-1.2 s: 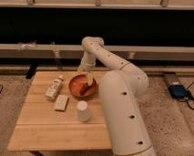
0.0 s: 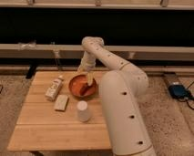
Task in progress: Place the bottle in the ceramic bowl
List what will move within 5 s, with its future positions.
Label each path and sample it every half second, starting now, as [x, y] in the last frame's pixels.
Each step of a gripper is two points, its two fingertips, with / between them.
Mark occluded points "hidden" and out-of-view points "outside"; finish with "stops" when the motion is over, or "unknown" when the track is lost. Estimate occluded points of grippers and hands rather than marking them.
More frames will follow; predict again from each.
white labeled bottle: [55, 89] [55, 89] [55, 89] [55, 89] [55, 89] [55, 89] [55, 89] [55, 89] [55, 89] [55, 88] [59, 85]
robot's right gripper: [88, 86]/[77, 75] [88, 86]/[77, 75] [88, 86]/[77, 75] [88, 86]/[77, 75] [77, 83]/[63, 74] [61, 84]/[43, 78] [57, 88]/[39, 84] [58, 89]/[40, 86] [60, 91]/[44, 88] [57, 91]/[51, 90] [55, 87]/[54, 87]

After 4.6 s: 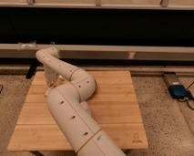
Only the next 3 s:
white labeled bottle: [55, 88] [60, 84] [65, 80] [75, 76] [78, 76] [81, 81] [84, 85]
robot's right gripper: [56, 91]/[52, 90] [55, 86]/[54, 86] [65, 82]/[64, 81] [74, 80]/[72, 78] [82, 82]/[72, 74] [87, 82]/[74, 73] [86, 82]/[74, 73]

